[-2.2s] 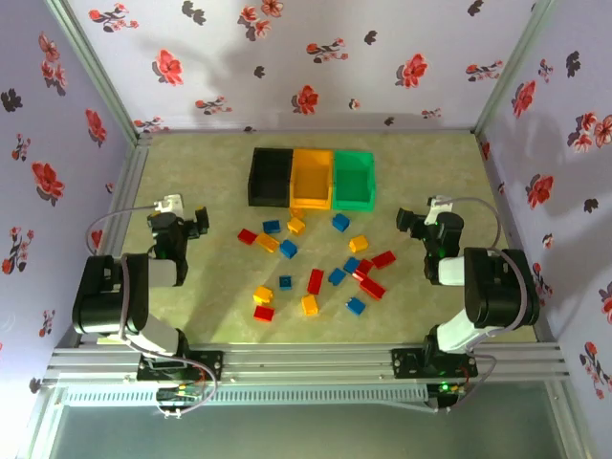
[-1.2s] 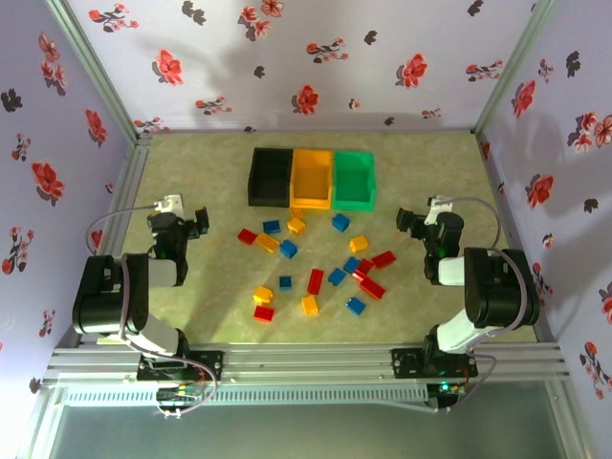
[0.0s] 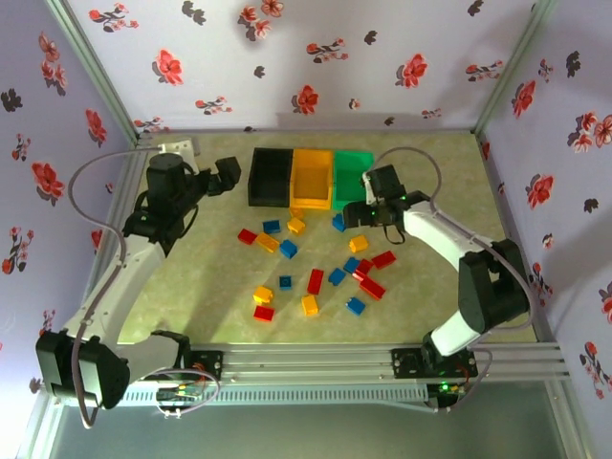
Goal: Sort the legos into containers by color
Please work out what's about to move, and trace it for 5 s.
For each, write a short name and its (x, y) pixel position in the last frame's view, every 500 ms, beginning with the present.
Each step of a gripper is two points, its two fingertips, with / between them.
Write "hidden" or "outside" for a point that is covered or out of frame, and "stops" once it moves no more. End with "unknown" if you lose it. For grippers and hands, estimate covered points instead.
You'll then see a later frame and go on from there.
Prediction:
yellow lego brick: (359, 244) (359, 244) (359, 244) hidden hidden (356, 173) (351, 176) (346, 179) stops
robot's left gripper: (200, 167)/(233, 161) (208, 178)/(241, 172) (210, 181)/(243, 175) (213, 184)/(246, 178) (219, 187)/(252, 183) (217, 202)/(250, 196) (221, 225)/(249, 212) (233, 242)/(256, 229) (242, 236)/(258, 228) (244, 235)/(252, 231) (242, 197)/(251, 194)
robot's right gripper: (351, 217)/(378, 214) (346, 240)/(369, 237) (350, 247)/(367, 245) (352, 231)/(365, 228) (356, 170)/(370, 169) (347, 161)/(367, 159) (349, 170)/(370, 168) (348, 191)/(369, 188) (350, 196)/(371, 193) (351, 197)/(372, 194) (356, 199)/(378, 197)

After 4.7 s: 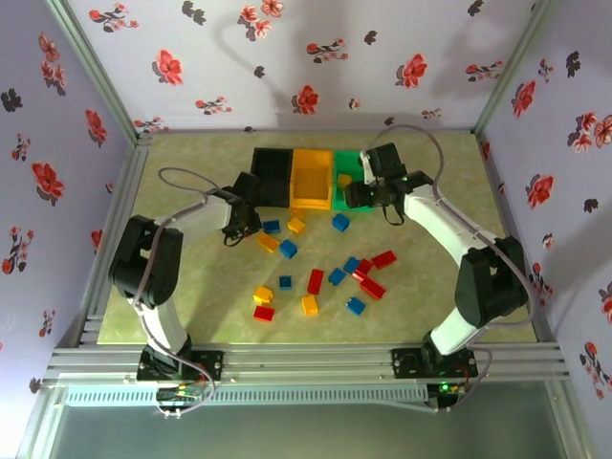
red lego brick: (246, 231) hidden (264, 170) (275, 174) stops
yellow lego brick: (295, 226) (295, 226) (295, 226) (295, 226) (295, 226) hidden hidden hidden hidden (360, 186) (359, 181)
robot's left gripper: (241, 231)/(249, 228) (247, 175)/(256, 173) (249, 161)/(269, 159) (233, 167)/(257, 165) (215, 189)/(242, 185) (215, 189)/(242, 184) (216, 190)/(243, 186) (224, 194)/(251, 191) (232, 203)/(258, 199) (237, 213)/(263, 207) (245, 238)/(270, 229)
robot's right gripper: (352, 196)/(373, 193) (360, 204)/(381, 202) (359, 218)/(380, 216) (328, 225)/(347, 221) (293, 225)/(310, 219) (292, 231)/(307, 224) (295, 228)/(303, 224) (304, 211)/(313, 207) (353, 180)/(362, 178) (354, 173)/(371, 171) (359, 178)/(377, 176)

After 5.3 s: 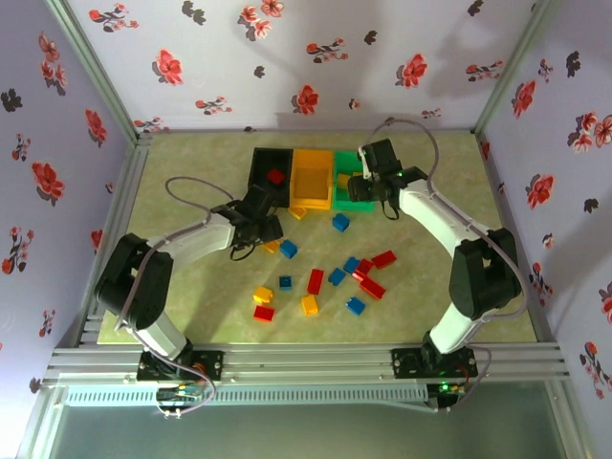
long yellow lego brick: (267, 242) (267, 242) (268, 242) (268, 240) (293, 223) (324, 204) (355, 185) (354, 188) (353, 192) stops
robot's left gripper: (249, 239)/(274, 231) (256, 242)/(278, 235) (260, 244)/(277, 239) (265, 241)/(275, 238) (282, 199)/(291, 197) (327, 164)/(336, 163) (343, 167)/(361, 166) (324, 168)/(346, 169) (274, 184)/(299, 185) (237, 198)/(266, 201) (237, 199)/(266, 202)
robot's right gripper: (356, 189)/(375, 186) (356, 193)/(375, 190) (356, 195)/(375, 192) (357, 195)/(376, 192) (363, 197)/(382, 195) (376, 199)/(397, 199) (379, 206)/(400, 206) (358, 216)/(378, 213) (311, 230)/(329, 223) (285, 244)/(300, 234) (279, 250)/(292, 241)

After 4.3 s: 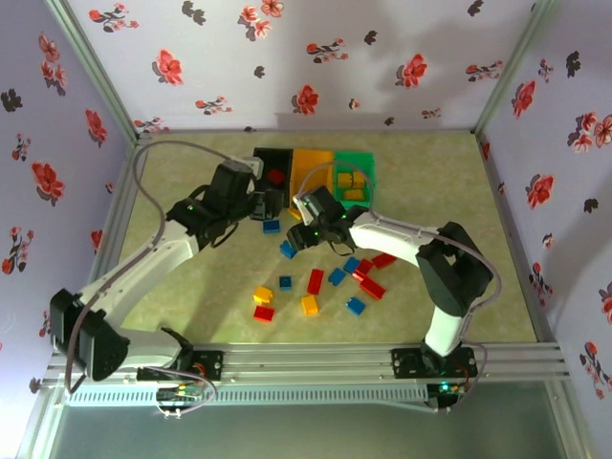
blue lego brick: (288, 249) hidden hidden hidden hidden hidden (313, 177) stops
robot's left gripper: (248, 194)/(276, 197) (237, 199)/(266, 202) (237, 199)/(265, 202) (237, 201)/(264, 204) (236, 207)/(263, 210) (237, 208)/(265, 210) (240, 213)/(268, 215) (248, 220)/(277, 220) (255, 227)/(281, 227) (263, 228)/(279, 228) (263, 222)/(278, 222)
robot's right gripper: (294, 238)/(310, 230) (279, 249)/(294, 239) (285, 252)/(294, 245) (290, 236)/(298, 231) (304, 185)/(313, 181) (303, 172)/(318, 167) (317, 181)/(334, 175) (327, 193)/(344, 188) (330, 198)/(348, 193) (332, 203)/(349, 197) (333, 201)/(350, 197)

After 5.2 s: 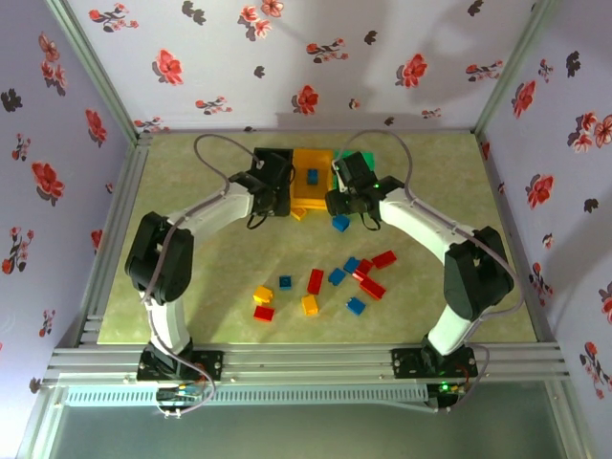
yellow lego brick: (297, 212) (297, 212) (297, 212) (297, 212) (297, 212) (297, 212) (297, 211) hidden hidden hidden (306, 190)
robot's left gripper: (266, 206)/(282, 207) (275, 179)/(291, 179) (294, 175)/(309, 177) (297, 171)/(318, 174) (266, 169)/(291, 172) (245, 181)/(271, 183) (242, 183)/(269, 184) (242, 183)/(269, 185) (241, 185)/(268, 187) stops
robot's right gripper: (334, 203)/(352, 198) (340, 202)/(358, 198) (347, 208)/(366, 203) (348, 219)/(366, 215) (306, 232)/(325, 227) (299, 226)/(320, 221) (300, 220)/(321, 215) (294, 215)/(314, 210) (291, 216)/(308, 211) (295, 213)/(303, 211) (302, 215)/(310, 212)

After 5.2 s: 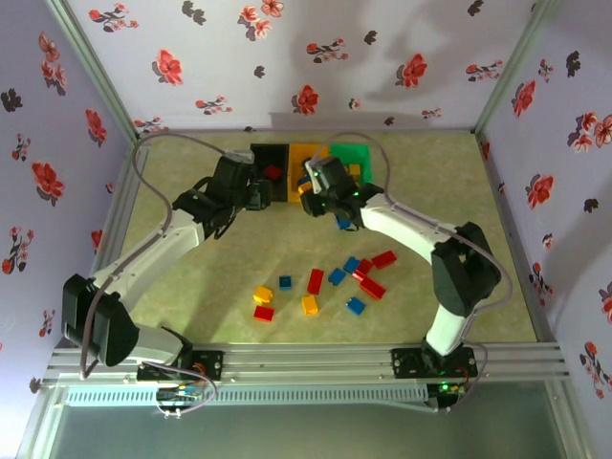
yellow lego brick: (306, 190) (338, 164) hidden (341, 161) stops
blue lego brick: (285, 282) (285, 282) (285, 282) (285, 282) (285, 282) (285, 282) (285, 282) (285, 282) (285, 251) (289, 208) hidden
robot's left gripper: (236, 187)/(263, 187) (236, 187)/(263, 187) (241, 189)/(269, 190) (251, 197)/(280, 200) (261, 232)/(289, 232) (265, 278)/(292, 278) (276, 280)/(300, 281) (277, 277)/(294, 278) (281, 278)/(292, 279) (281, 205)/(291, 205) (295, 153)/(304, 153)
robot's right gripper: (308, 200)/(317, 197) (344, 170)/(353, 169) (349, 164)/(359, 163) (348, 166)/(367, 164) (360, 175)/(381, 175) (361, 181)/(382, 181) (361, 186)/(383, 186) (361, 187)/(382, 188) (362, 188)/(383, 188) (363, 191)/(384, 191) (343, 215)/(363, 212)

